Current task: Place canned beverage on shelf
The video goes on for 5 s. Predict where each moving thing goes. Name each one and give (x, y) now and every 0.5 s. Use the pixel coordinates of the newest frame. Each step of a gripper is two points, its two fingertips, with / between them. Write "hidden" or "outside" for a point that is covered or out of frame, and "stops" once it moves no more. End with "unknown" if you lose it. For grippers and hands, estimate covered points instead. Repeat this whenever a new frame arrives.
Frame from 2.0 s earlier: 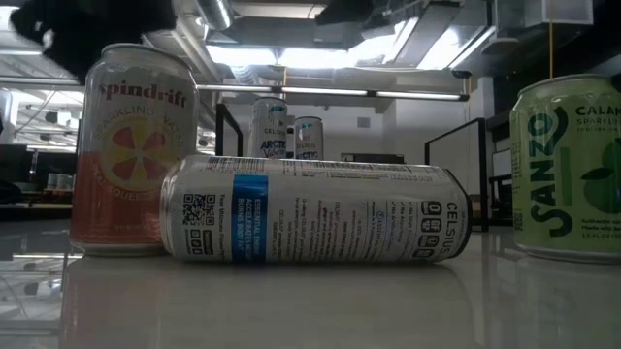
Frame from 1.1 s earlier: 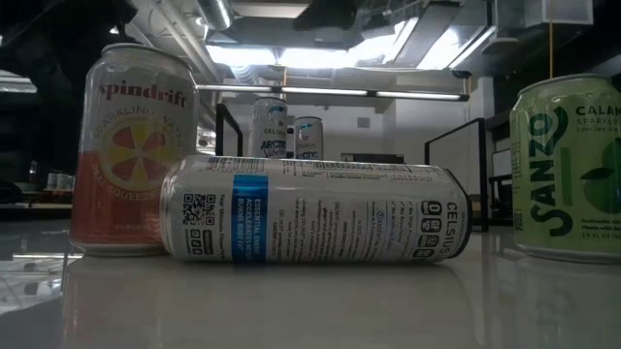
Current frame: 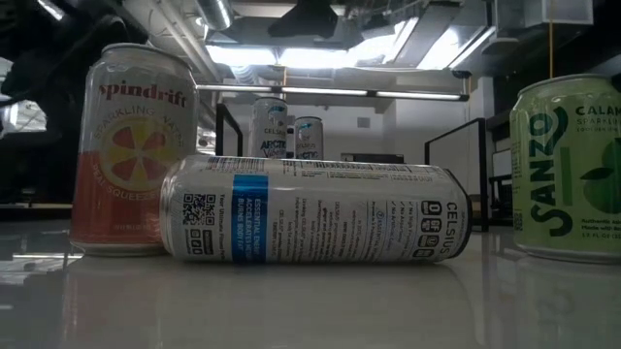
white and blue Celsius can: hidden hidden hidden hidden hidden hidden (229, 33) (231, 32) (235, 27) (240, 17) (245, 14)
robot's left gripper: (188, 202)/(130, 223) (183, 217)/(126, 237) (176, 221)/(131, 235) (167, 221)/(134, 227) (129, 165)/(94, 158) (181, 81)/(159, 60) (202, 57)/(186, 33) (202, 57)/(187, 35) (209, 53)/(195, 31) (221, 30)/(209, 6) (230, 21)/outside
robot's right gripper: outside/(270, 24) outside/(271, 26) outside/(271, 26) outside/(271, 26) outside/(272, 28) outside/(252, 44) (249, 27)/(254, 70) (252, 45)/(259, 80) (253, 46)/(260, 81) (259, 52)/(266, 86) (261, 59)/(269, 89)

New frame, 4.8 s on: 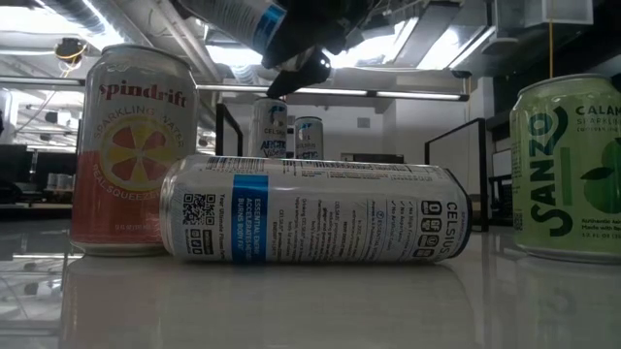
white and blue Celsius can: (244, 15) (247, 13) (242, 20) (186, 60) hidden hidden hidden hidden hidden hidden hidden
robot's left gripper: (227, 24)/outside (233, 17)/outside (223, 26)/(212, 1) (165, 68)/(142, 51) (152, 118)/(106, 106) (155, 134)/(106, 124) (175, 128)/(121, 118) (179, 129)/(115, 117) (161, 128)/(110, 115) (99, 113)/(60, 86) (85, 80)/(97, 48)
robot's right gripper: (260, 58)/(268, 89) (260, 59)/(269, 89) (273, 55)/(279, 86) (295, 47)/(297, 78) (298, 48)/(298, 79) (298, 47)/(297, 78) (298, 47)/(297, 78) (298, 47)/(297, 78) (298, 47)/(297, 78) (300, 48)/(298, 79) (305, 54)/(303, 83)

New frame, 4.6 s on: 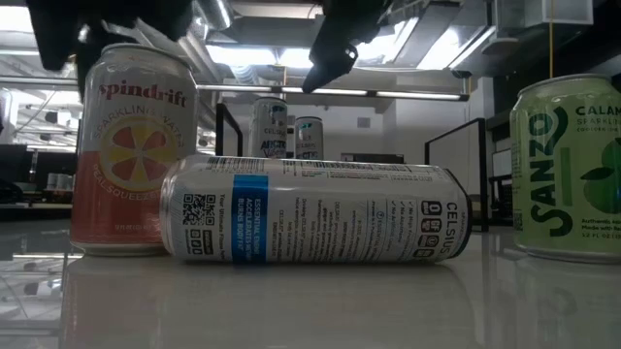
white and blue Celsius can: hidden hidden hidden hidden hidden hidden hidden (228, 107) (292, 106) (332, 99) (344, 110)
robot's left gripper: (85, 105)/(50, 73) (98, 77)/(115, 42) (142, 80)/(165, 48) (162, 87)/(186, 57) (165, 93)/(187, 67) (152, 120)/(171, 101) (153, 120)/(175, 103) (208, 106)/(219, 81) (283, 90)/(290, 62) (319, 69)/(324, 46) (342, 90)/(344, 77)
robot's right gripper: (306, 52)/(303, 82) (305, 54)/(303, 83) (302, 52)/(300, 81) (302, 52)/(300, 81) (302, 52)/(300, 81) (302, 53)/(300, 81) (302, 53)/(301, 81) (344, 33)/(333, 64) (377, 9)/(368, 40) (373, 36)/(373, 60) (399, 35)/(395, 59)

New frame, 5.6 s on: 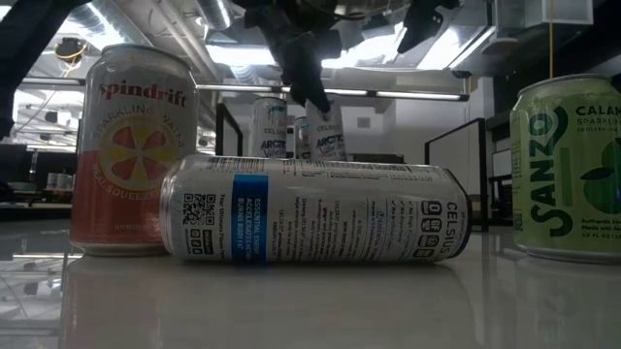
white and blue Celsius can: (327, 142) (311, 145) stops
robot's left gripper: (326, 118)/(326, 109) (312, 124)/(312, 115) (313, 127)/(313, 118) (313, 130)/(314, 122) (313, 130)/(314, 122) (311, 110)/(312, 101) (285, 72)/(286, 56) (221, 68)/(209, 38) (153, 62)/(115, 19) (156, 40)/outside (158, 38)/outside
robot's right gripper: (405, 21)/(401, 47) (405, 20)/(401, 46) (405, 20)/(401, 47) (405, 20)/(401, 47) (405, 20)/(401, 47) (405, 20)/(401, 47) (404, 16)/(400, 45) outside/(378, 2) outside outside (342, 30)/(321, 86)

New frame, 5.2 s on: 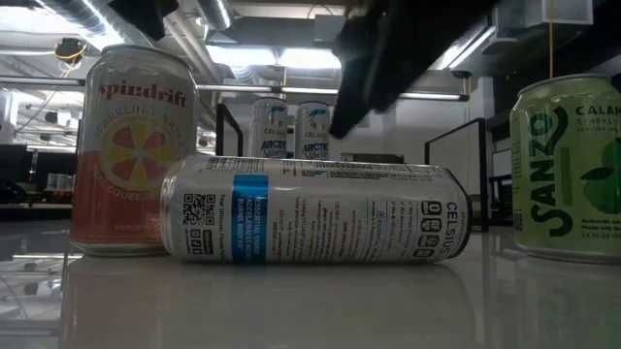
white and blue Celsius can: (316, 210) (316, 210) (316, 210) (316, 210) (316, 211) (362, 125) (385, 64) (369, 74) (353, 48) (303, 21) (287, 19)
robot's left gripper: (158, 38)/outside (159, 37)/outside (161, 36)/outside (161, 36)/outside (161, 36)/outside (163, 35)/outside (169, 35)/outside (206, 26)/outside (295, 16)/outside (317, 29)/(314, 13) (319, 32)/(317, 18)
robot's right gripper: (352, 86)/(327, 120) (380, 141)/(345, 153) (406, 209)/(362, 196) (398, 226)/(359, 205) (401, 239)/(372, 225) (437, 149)/(411, 180) (436, 11)/(435, 65) (392, 15)/(422, 59) outside outside outside

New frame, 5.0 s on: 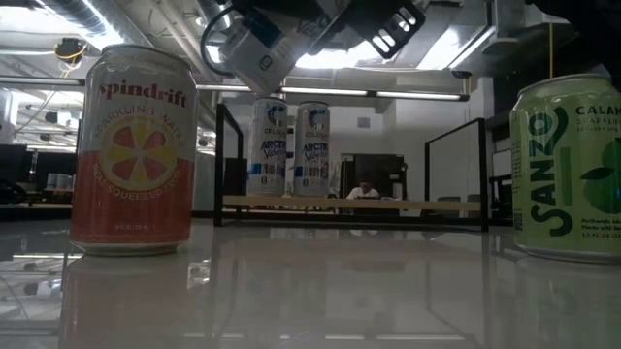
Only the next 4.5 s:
white and blue Celsius can: (287, 19) (286, 25) (287, 25) (290, 20) (306, 22) (326, 24) (346, 27) stops
robot's left gripper: (319, 32)/(317, 18) (317, 36)/(315, 26) (318, 35)/(316, 25) (321, 37)/(316, 17) (350, 45)/(351, 9) (363, 41)/(364, 9) (361, 46)/(363, 16) stops
robot's right gripper: outside outside outside outside/(386, 11) outside outside outside outside outside outside/(345, 2)

